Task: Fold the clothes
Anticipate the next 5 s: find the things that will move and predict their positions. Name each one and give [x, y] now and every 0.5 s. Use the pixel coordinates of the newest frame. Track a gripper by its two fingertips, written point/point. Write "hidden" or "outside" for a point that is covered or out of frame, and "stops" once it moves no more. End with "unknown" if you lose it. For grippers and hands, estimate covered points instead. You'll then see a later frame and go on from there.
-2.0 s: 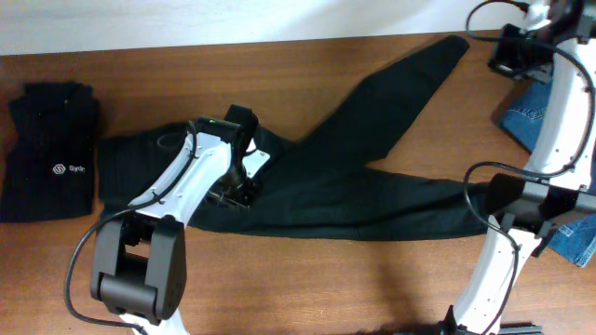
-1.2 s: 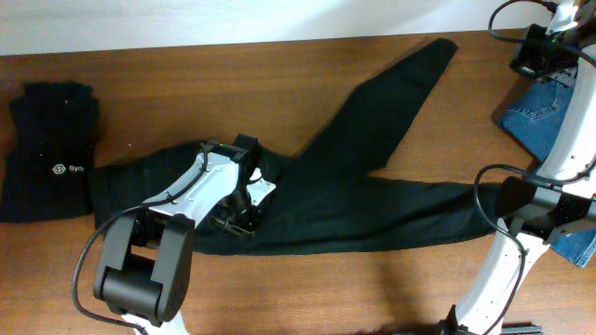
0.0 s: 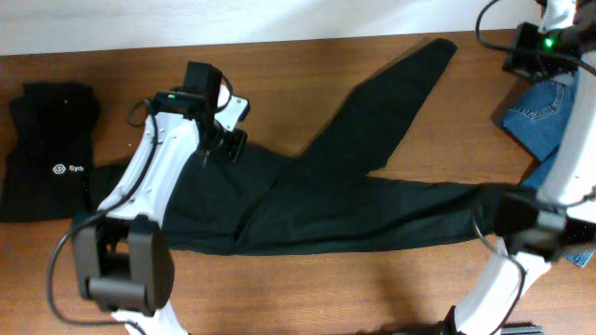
blue jeans: [561, 150] [561, 150] [561, 150] [561, 150] [561, 150] [564, 147] [573, 141] stops
robot's left gripper: [236, 153]/[236, 153] [244, 178]/[244, 178] [244, 182]/[244, 182] stops
robot's right gripper: [507, 66]/[507, 66] [476, 148]/[476, 148] [477, 185]/[477, 185] [540, 190]/[540, 190] [562, 187]/[562, 187] [562, 187]/[562, 187] [586, 171]/[586, 171] [569, 136]/[569, 136] [465, 37]/[487, 51] [447, 48]/[469, 68] [449, 43]/[463, 63]

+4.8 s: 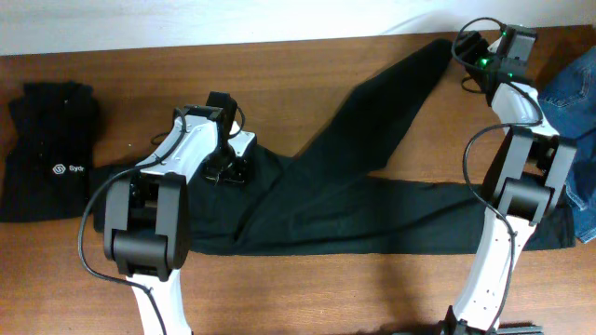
robot's right gripper: [456, 40]/[474, 61] [442, 45]/[454, 63] [433, 54]/[433, 54] [447, 52]/[447, 52] [456, 34]/[456, 35] [358, 63]/[378, 71] [341, 80]/[360, 85] [360, 82]/[377, 89] [343, 89]/[360, 96] [361, 104]/[363, 105] [375, 107]/[375, 107]

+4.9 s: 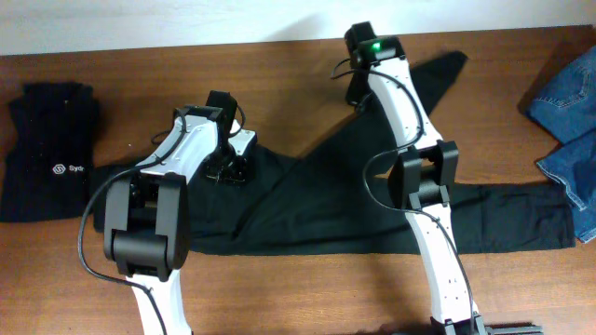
robot's right gripper: [372, 108]/[372, 108] [381, 103]/[381, 103] [356, 88]/[379, 95] [357, 97]/[380, 103] [359, 107]/[382, 113] [378, 120]/[379, 120] [396, 129]/[396, 129] [390, 127]/[390, 128] [387, 124]/[387, 124] [417, 149]/[417, 149] [434, 185]/[434, 185]

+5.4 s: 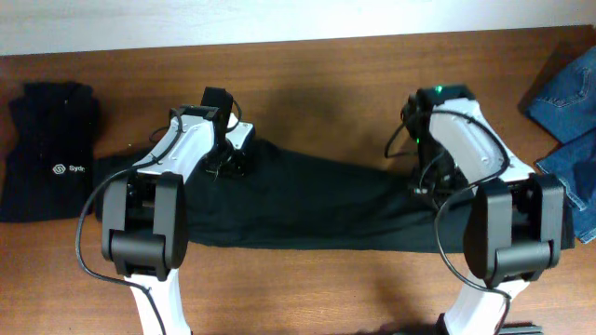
robot's right gripper: [443, 211]/[443, 211] [438, 216]/[462, 221] [430, 152]/[463, 165] [418, 163]/[451, 165] [425, 170]/[456, 169] [462, 181]/[463, 181] [474, 201]/[474, 201] [486, 216]/[486, 216] [489, 237]/[490, 237] [536, 246]/[555, 282] [551, 225]/[571, 268]

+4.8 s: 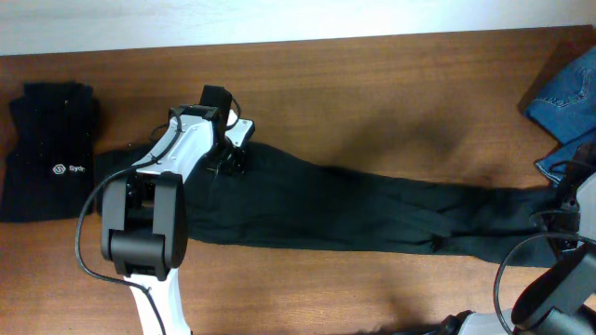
black trousers: [311, 207] [312, 207] [309, 206] [309, 206] [308, 204] [309, 202] [308, 203] [307, 204] [304, 203] stops
robot's left gripper: [243, 172]/[243, 172] [242, 173]/[243, 173] [231, 170]/[267, 175] [231, 170]/[267, 175] [231, 170]/[267, 175] [231, 170]/[267, 175] [231, 169]/[267, 175] [231, 169]/[267, 175] [220, 154]/[258, 160] [158, 115]/[203, 115] [187, 174]/[187, 174]
robot's right gripper: [550, 229]/[570, 271] [558, 221]/[568, 259] [529, 227]/[538, 257] [534, 240]/[535, 243] [566, 202]/[566, 202] [564, 148]/[564, 148] [566, 176]/[566, 176] [549, 219]/[564, 236] outside [550, 134]/[550, 134] [525, 140]/[525, 140]

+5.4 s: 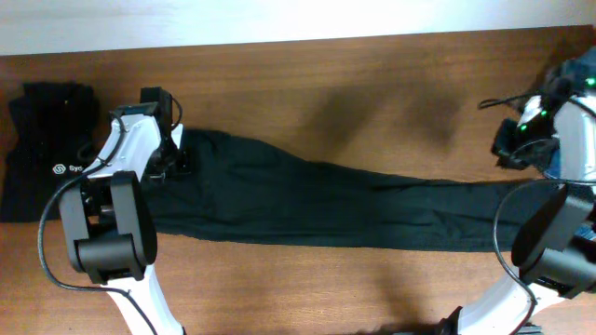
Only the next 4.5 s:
black trousers: [300, 201] [300, 201] [300, 201] [300, 201] [298, 200] [298, 199] [313, 189] [319, 178] [295, 178] [280, 181]
robot's left gripper: [177, 179]/[177, 179] [177, 180]/[177, 180] [177, 180]/[177, 180] [177, 180]/[177, 180] [177, 181]/[177, 181] [177, 182]/[177, 182] [166, 138]/[166, 138] [143, 86]/[143, 86] [139, 84]/[139, 84] [82, 65]/[82, 65]
robot's right gripper: [499, 165]/[499, 165] [532, 204]/[532, 205] [564, 204]/[590, 230] [538, 210]/[563, 234] [531, 197]/[546, 217] [506, 200]/[507, 200] [561, 147]/[561, 148] [497, 88]/[497, 88] [383, 97]/[384, 97] [305, 114]/[306, 114]

